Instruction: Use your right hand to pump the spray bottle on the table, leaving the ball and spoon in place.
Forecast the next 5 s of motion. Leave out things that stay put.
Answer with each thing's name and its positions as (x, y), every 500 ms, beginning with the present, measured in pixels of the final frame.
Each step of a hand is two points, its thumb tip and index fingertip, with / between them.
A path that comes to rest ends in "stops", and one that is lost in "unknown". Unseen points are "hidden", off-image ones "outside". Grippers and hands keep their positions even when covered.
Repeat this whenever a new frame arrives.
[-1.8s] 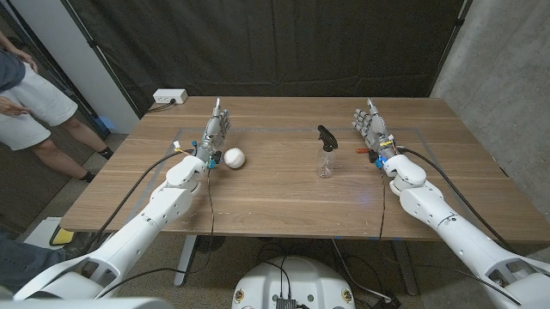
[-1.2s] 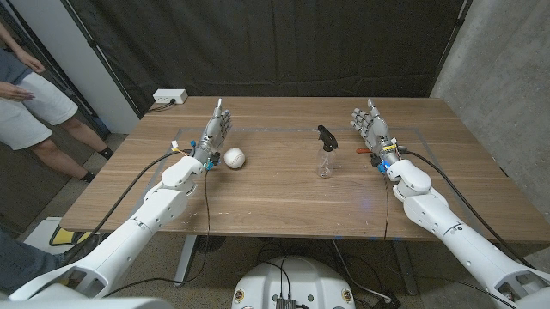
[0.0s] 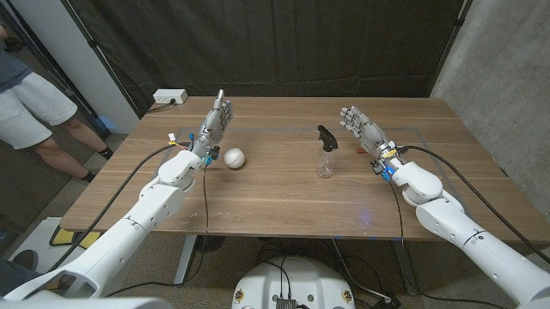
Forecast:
left robot hand: (222, 90)/(229, 101) (230, 84)/(236, 94) (226, 82)/(235, 92) (222, 80)/(233, 90) (222, 77)/(233, 87) (223, 75)/(234, 85) stops
right robot hand: (352, 106)/(343, 108) (351, 111)/(346, 110) (344, 115)/(340, 116) (337, 119)/(334, 123) (327, 127)/(331, 124) (318, 134)/(327, 125) (315, 137)/(326, 126) (314, 139)/(327, 128) (312, 140)/(326, 129) stops

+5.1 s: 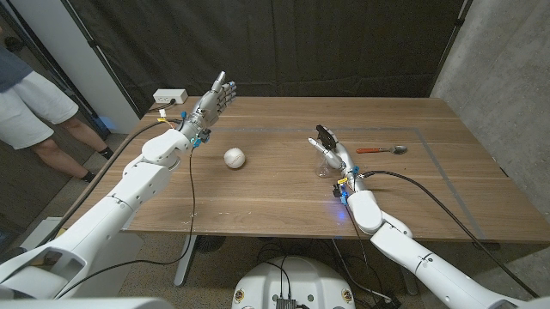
clear spray bottle with black trigger head: (325, 153) (326, 152) (326, 152) (328, 151) (329, 150) (331, 149) (333, 146) (336, 143) (339, 140) stops
right robot hand: (308, 138)/(322, 127) (310, 136)/(321, 126) (311, 134)/(320, 126) (313, 132)/(320, 126) (315, 130)/(320, 126) (318, 128)/(320, 126) (321, 123)/(321, 124) (326, 118)/(323, 122) (330, 113)/(325, 121) stops

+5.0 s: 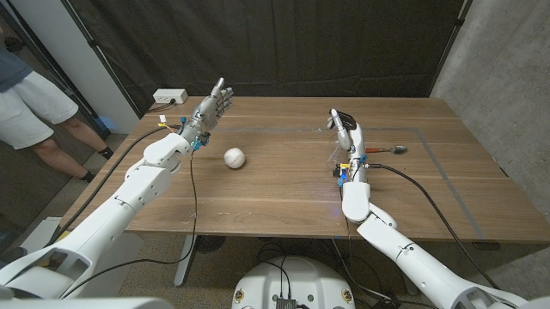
clear spray bottle with black trigger head: (340, 140) (340, 140) (342, 137) (343, 138) (343, 138) (344, 138) (345, 137) (345, 137) (349, 141) (349, 145) (348, 149)
right robot hand: (333, 110)/(329, 126) (334, 110)/(329, 128) (339, 106)/(332, 124) (340, 106)/(332, 123) (341, 106)/(332, 123) (342, 106)/(332, 124) (341, 105)/(334, 125) (341, 106)/(332, 122) (342, 110)/(335, 118) (340, 117)/(344, 114) (338, 122)/(342, 116)

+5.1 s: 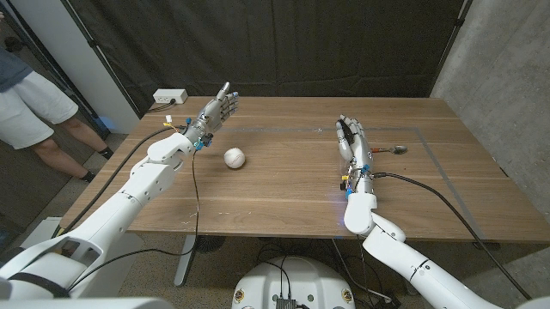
clear spray bottle with black trigger head: (348, 149) (351, 152) (354, 155) (354, 158) stops
left robot hand: (228, 82)/(237, 93) (229, 82)/(238, 92) (231, 81)/(239, 91) (231, 81)/(241, 91) (233, 81)/(242, 91) (235, 81)/(244, 90) (236, 80)/(245, 90) stops
right robot hand: (338, 123)/(342, 116) (343, 126)/(347, 120) (347, 129)/(352, 125) (347, 134)/(357, 131) (345, 137)/(358, 134) (340, 138)/(352, 131) (340, 138)/(350, 131) (342, 137)/(351, 131) (344, 137)/(352, 131) (346, 137)/(354, 132) (350, 137)/(358, 132)

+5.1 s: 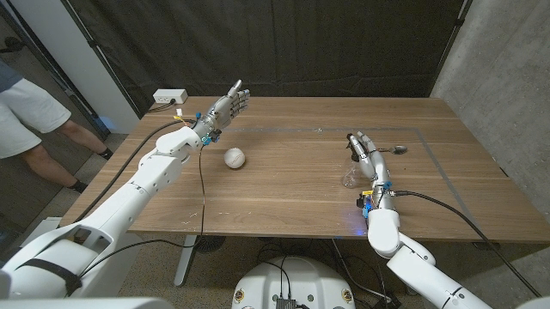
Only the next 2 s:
left robot hand: (240, 81)/(248, 90) (242, 82)/(250, 91) (248, 82)/(255, 91) (258, 85)/(262, 95) (255, 85)/(260, 95)
right robot hand: (352, 136)/(359, 132) (363, 132)/(364, 130) (376, 124)/(370, 126) (388, 115)/(375, 120) (389, 101)/(372, 108)

